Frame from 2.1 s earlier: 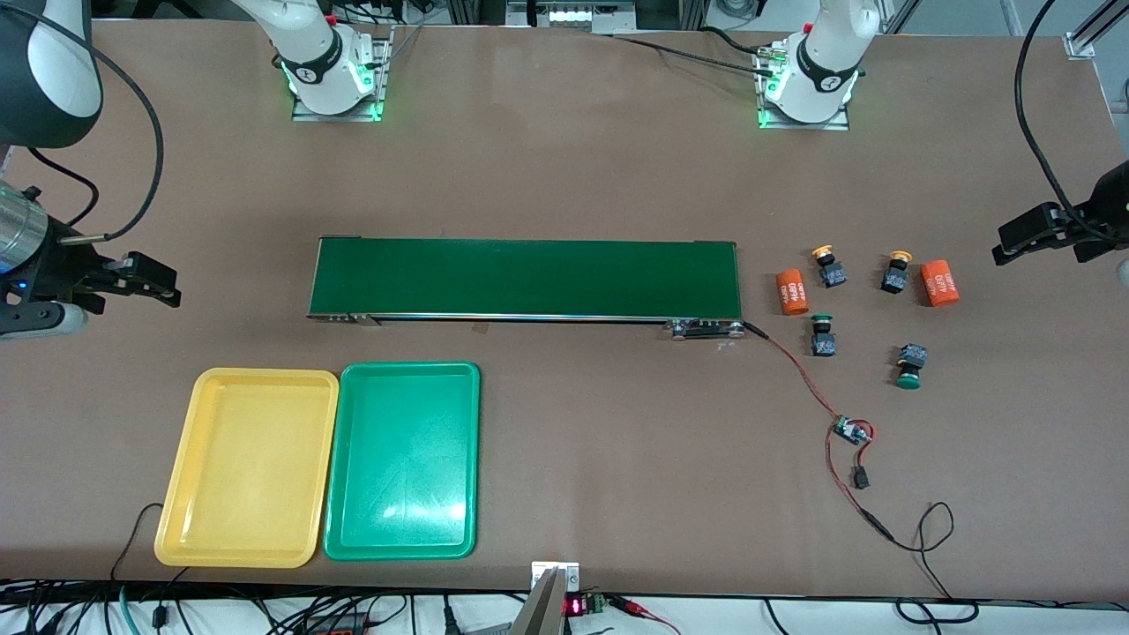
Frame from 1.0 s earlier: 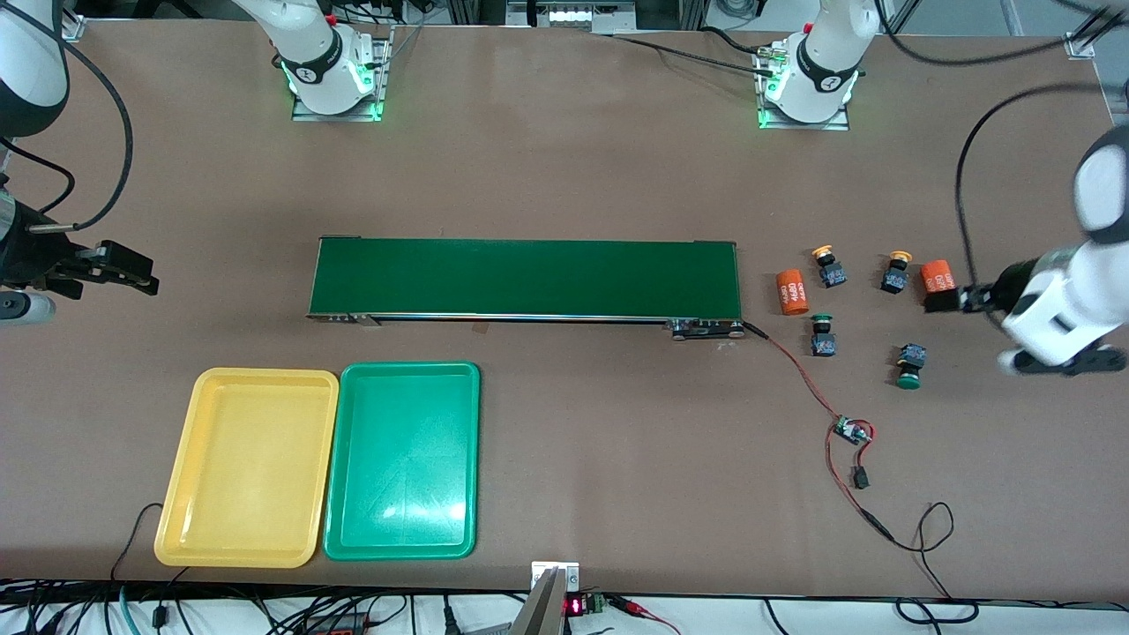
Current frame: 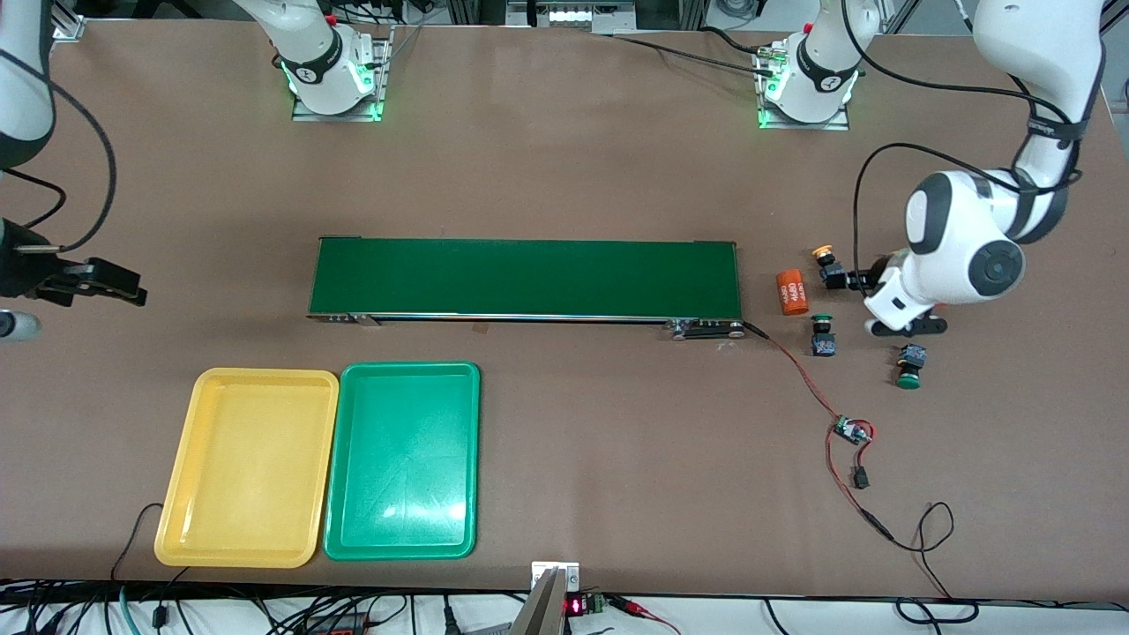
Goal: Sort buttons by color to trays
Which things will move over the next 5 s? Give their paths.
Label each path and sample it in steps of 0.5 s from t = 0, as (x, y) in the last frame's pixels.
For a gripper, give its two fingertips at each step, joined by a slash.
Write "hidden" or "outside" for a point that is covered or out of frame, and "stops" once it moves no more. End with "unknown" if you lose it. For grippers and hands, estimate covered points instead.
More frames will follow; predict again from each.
yellow-capped push button: (829, 266) (829, 266) (829, 266) (829, 266) (807, 264) (775, 265) (706, 276) (695, 281) (695, 284) (686, 284) (674, 284)
robot's left gripper: (831, 282)/(876, 280) (823, 266)/(866, 260) (808, 269)/(849, 260) (818, 270)/(838, 266) (839, 279)/(858, 278) (761, 270)/(781, 275) (698, 278)/(718, 284) (693, 283)/(717, 289) (734, 293)/(785, 297) (857, 303)/(903, 291) (883, 286)/(932, 279)
robot's right gripper: (73, 299)/(140, 299) (33, 299)/(102, 303) (17, 298)/(87, 304) (16, 299)/(85, 305) (14, 300)/(84, 306) (9, 309)/(79, 316) stops

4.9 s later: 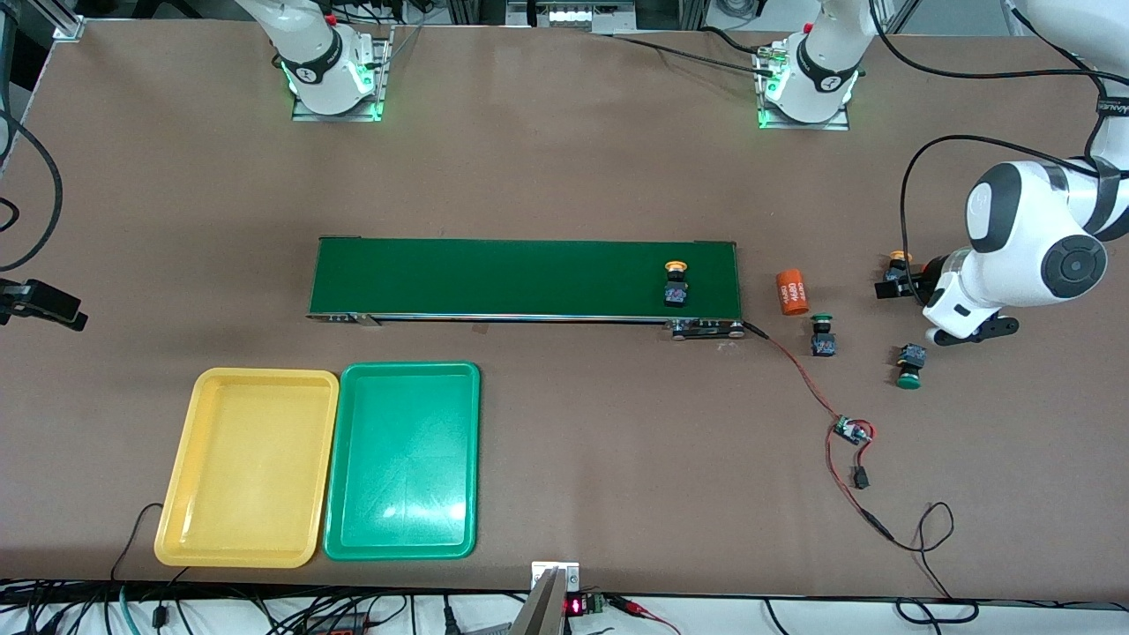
yellow-capped push button: (676, 284) (664, 284) (654, 284) (644, 284) (635, 282) (625, 282) (614, 282) (603, 282) (594, 282) (584, 282) (574, 282)
yellow-capped push button: (896, 272) (896, 272) (896, 272) (896, 272) (896, 272) (900, 277) (886, 280) (831, 278) (751, 275) (713, 278) (701, 281)
robot's left gripper: (881, 289)/(929, 280) (875, 279)/(921, 282) (880, 276)/(926, 284) (874, 269)/(918, 277) (877, 268)/(914, 276) (888, 274)/(908, 280) (886, 286)/(908, 293) (818, 285)/(841, 291) (732, 277)/(755, 278) (704, 285)/(726, 284) (691, 281)/(713, 279)
robot's right gripper: (11, 318)/(81, 324) (10, 319)/(80, 325) (10, 319)/(81, 325) (12, 323)/(82, 329) (12, 323)/(82, 330) (11, 324)/(82, 330) (7, 329)/(79, 335) (31, 336)/(102, 339) (47, 327)/(115, 329) (78, 322)/(146, 320) (87, 316)/(154, 314)

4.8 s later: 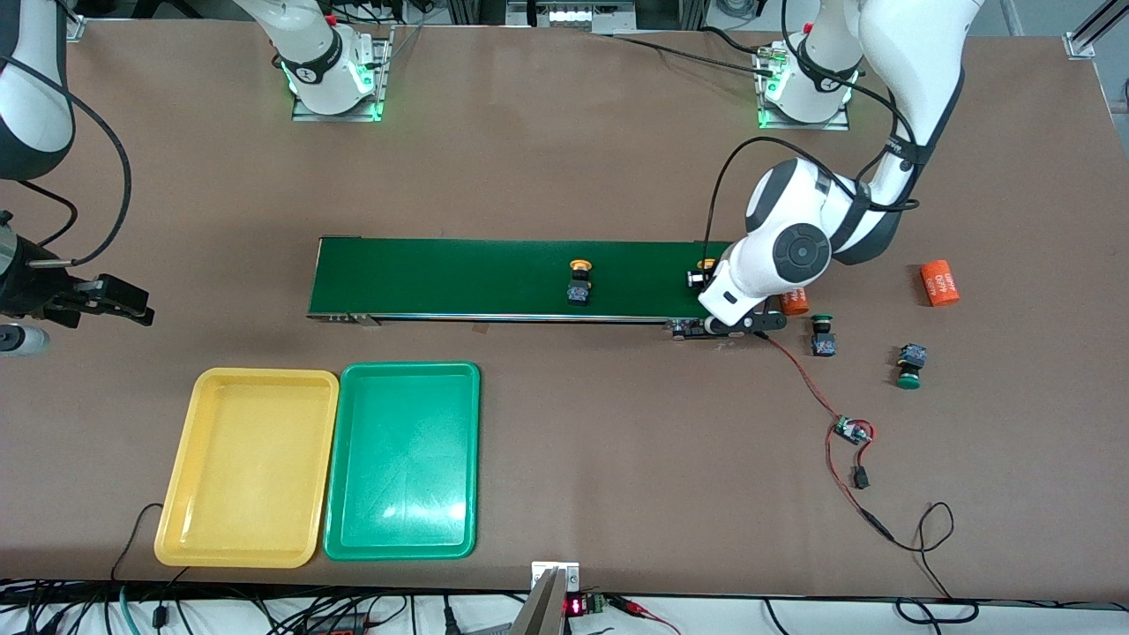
yellow-capped push button: (579, 282) (569, 282) (559, 282) (549, 282) (539, 282) (529, 282) (518, 281) (508, 281) (499, 280) (488, 280) (477, 280)
yellow-capped push button: (704, 280) (697, 282) (689, 284) (679, 284) (670, 284) (660, 284) (649, 284) (638, 284) (629, 284) (619, 284) (608, 284)
orange cylinder: (792, 291) hidden hidden (792, 291) (792, 291) (794, 296) (798, 305) (801, 314) (750, 306) (705, 287) (687, 278)
robot's left gripper: (696, 283)/(717, 281) (690, 292)/(722, 288) (753, 304)/(799, 291) (779, 291)/(825, 280) (766, 288)/(811, 282) (766, 290)/(809, 287) (773, 289)/(796, 287) (788, 311)/(812, 313) (732, 292)/(755, 305) (710, 274)/(720, 298) (691, 265)/(693, 288)
robot's right gripper: (81, 321)/(148, 319) (91, 304)/(156, 303) (99, 301)/(163, 300) (128, 283)/(188, 281) (152, 268)/(209, 267) (202, 250)/(258, 246) (284, 241)/(340, 240) (331, 240)/(385, 241) (353, 242)/(406, 244) (384, 244)/(435, 245) (400, 257)/(450, 257)

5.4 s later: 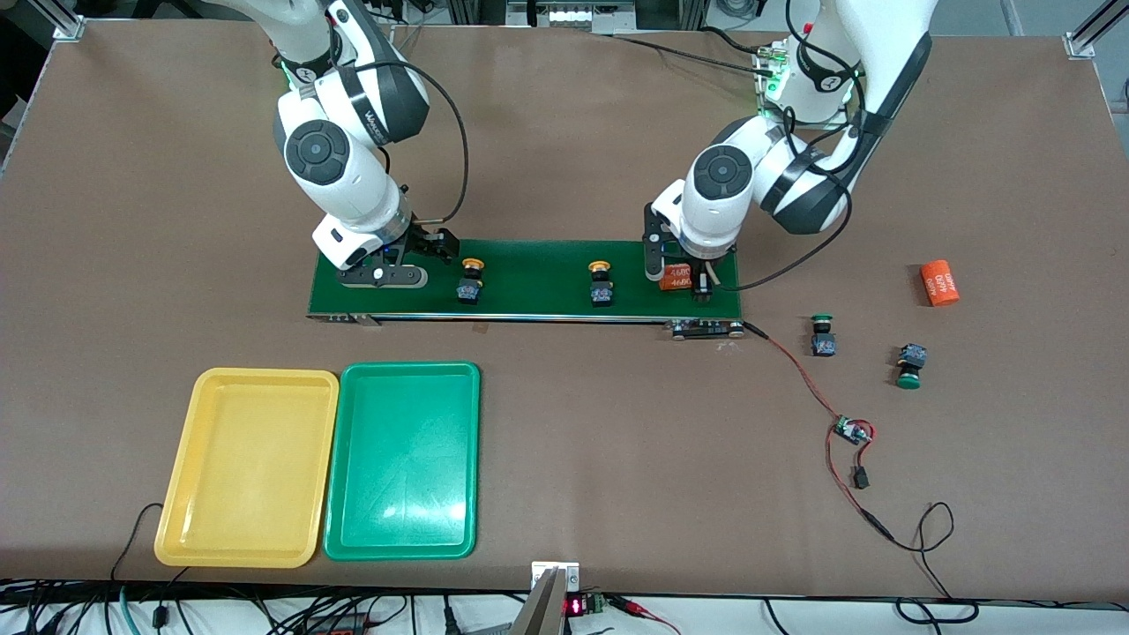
yellow-capped push button: (469, 280) (459, 280) (450, 280) (442, 280) (428, 286) (371, 315) (285, 363) (237, 415) (245, 431) stops
yellow-capped push button: (600, 284) (590, 284) (579, 284) (568, 283) (558, 282) (547, 282) (538, 282) (526, 282) (516, 282) (506, 282) (496, 282)
orange cylinder: (677, 277) (671, 275) (660, 275) (650, 275) (639, 275) (630, 275) (619, 275) (609, 275) (599, 275) (588, 275) (577, 275)
green-capped push button: (822, 335) (822, 335) (822, 335) (822, 335) (822, 335) (822, 335) (823, 335) (825, 335) (774, 297) (726, 287) (694, 280)
robot's left gripper: (694, 260)/(696, 293) (785, 296)/(807, 341) (807, 317)/(853, 345) (807, 324)/(854, 334) (799, 327)/(844, 333) (799, 342)/(843, 346) (807, 346)/(834, 347) (812, 347)/(832, 349) (768, 312)/(790, 316) (706, 287)/(727, 290) (687, 289)/(707, 290)
robot's right gripper: (395, 259)/(445, 260) (400, 269)/(449, 270) (409, 278)/(456, 279) (416, 284)/(460, 285) (426, 291)/(447, 291) (365, 334)/(389, 333) (261, 385)/(287, 382) (223, 433)/(248, 428) (220, 443)/(256, 435) (216, 434)/(272, 421) (237, 355)/(292, 349)

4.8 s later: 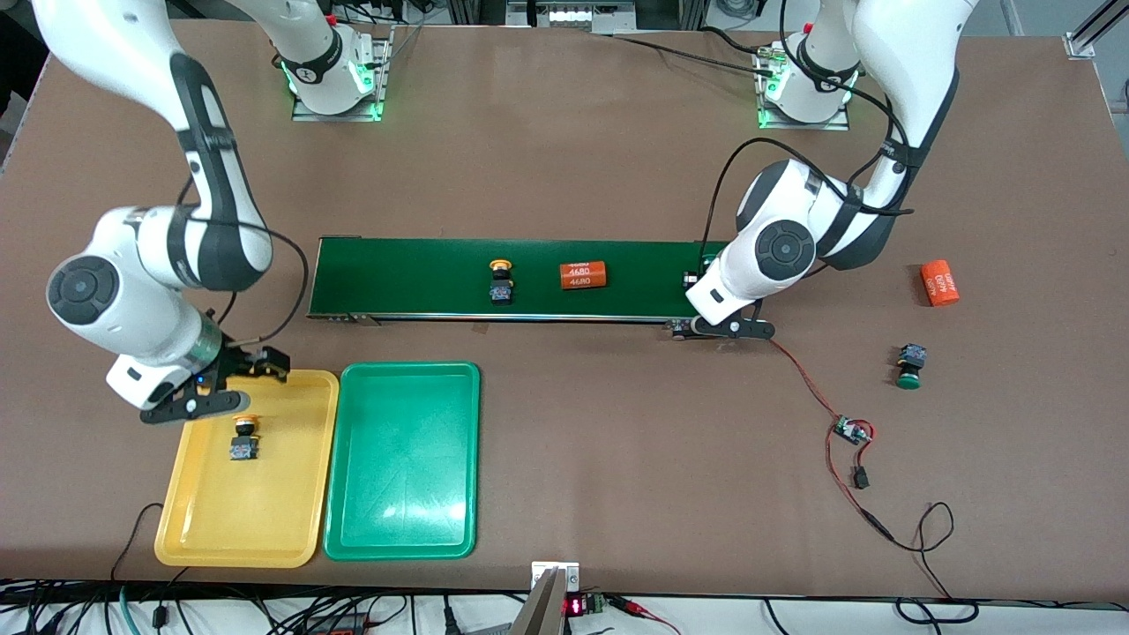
yellow-capped push button: (501, 282) (489, 282) (479, 282) (467, 282) (457, 282) (447, 282) (437, 282) (427, 281) (394, 308) (352, 349) (317, 383)
orange cylinder: (582, 275) (570, 275) (562, 275) (550, 273) (540, 273) (528, 273) (517, 273) (506, 273) (495, 273) (484, 273) (473, 273)
green-capped push button: (699, 282) (688, 277) (686, 277) (674, 277) (662, 277) (651, 277) (641, 277) (630, 277) (619, 276) (608, 276) (597, 275)
green-capped push button: (910, 367) (910, 367) (910, 367) (910, 367) (910, 367) (910, 367) (911, 367) (912, 367) (870, 351) (809, 329) (756, 305)
robot's left gripper: (697, 289)/(718, 291) (681, 290)/(711, 291) (794, 322)/(842, 312) (892, 337)/(940, 330) (890, 332)/(936, 334) (882, 334)/(927, 340) (878, 338)/(921, 350) (908, 348)/(928, 356) (916, 356)/(937, 363) (850, 330)/(870, 336) (728, 271)/(748, 272)
robot's right gripper: (225, 388)/(281, 379) (260, 318)/(314, 311) (302, 283)/(353, 279) (362, 275)/(413, 273) (384, 275)/(434, 275) (388, 276)/(437, 278) (400, 288)/(448, 280) (399, 295)/(443, 289) (403, 305)/(424, 302) (348, 351)/(371, 349) (292, 411)/(315, 408)

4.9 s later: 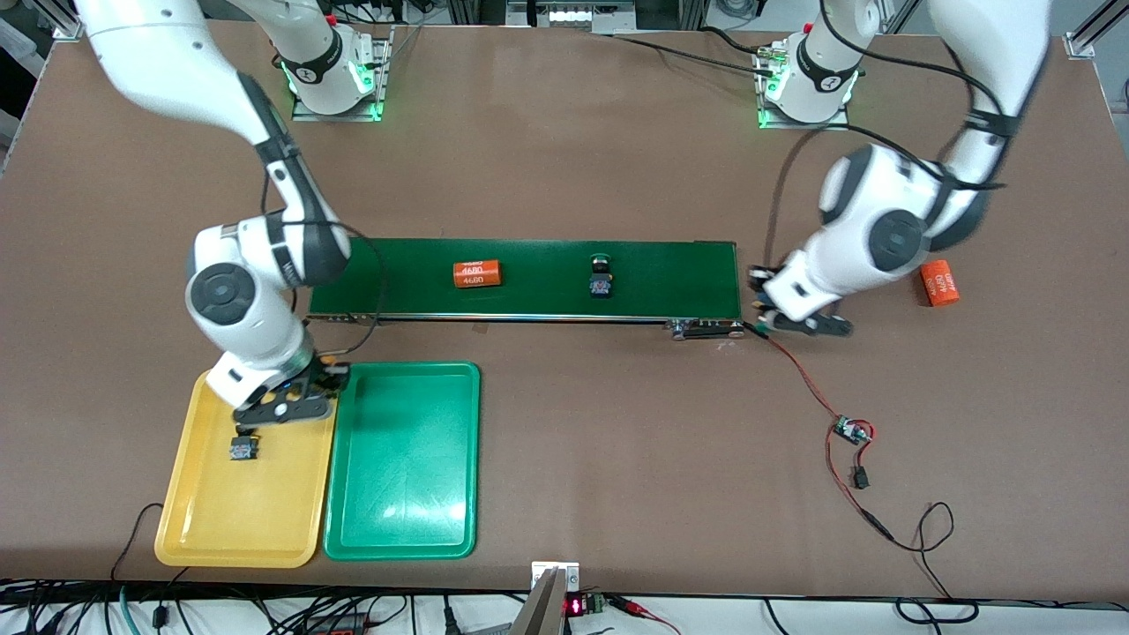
yellow-capped push button: (321, 377) (308, 398) (298, 416) stops
orange cylinder: (476, 273) (465, 273) (455, 273) (445, 273) (434, 273) (421, 273) (411, 272) (400, 272) (389, 272) (378, 272) (368, 272)
green-capped push button: (600, 275) (589, 275) (578, 275) (568, 275) (557, 275) (545, 275) (534, 275) (524, 275) (513, 274) (502, 273) (492, 273)
green-capped push button: (766, 312) (734, 289) (705, 270) (688, 269) (678, 272) (668, 275) (656, 275) (647, 275) (637, 275) (626, 274) (615, 273)
robot's left gripper: (759, 288)/(779, 291) (710, 253)/(730, 253) (699, 259)/(718, 260) (680, 257)/(714, 258) (788, 301)/(833, 291) (906, 313)/(947, 294) (942, 301)/(981, 284) (931, 294)/(974, 283) (920, 288)/(960, 278) (921, 280)/(947, 275) (930, 287)/(953, 284)
robot's right gripper: (310, 395)/(333, 393) (280, 424)/(302, 421) (269, 432)/(310, 425) (252, 400)/(307, 392) (261, 327)/(319, 321) (316, 285)/(370, 281) (360, 265)/(412, 266) (388, 264)/(439, 265) (411, 269)/(460, 273) (422, 265)/(471, 268) (426, 267)/(474, 263)

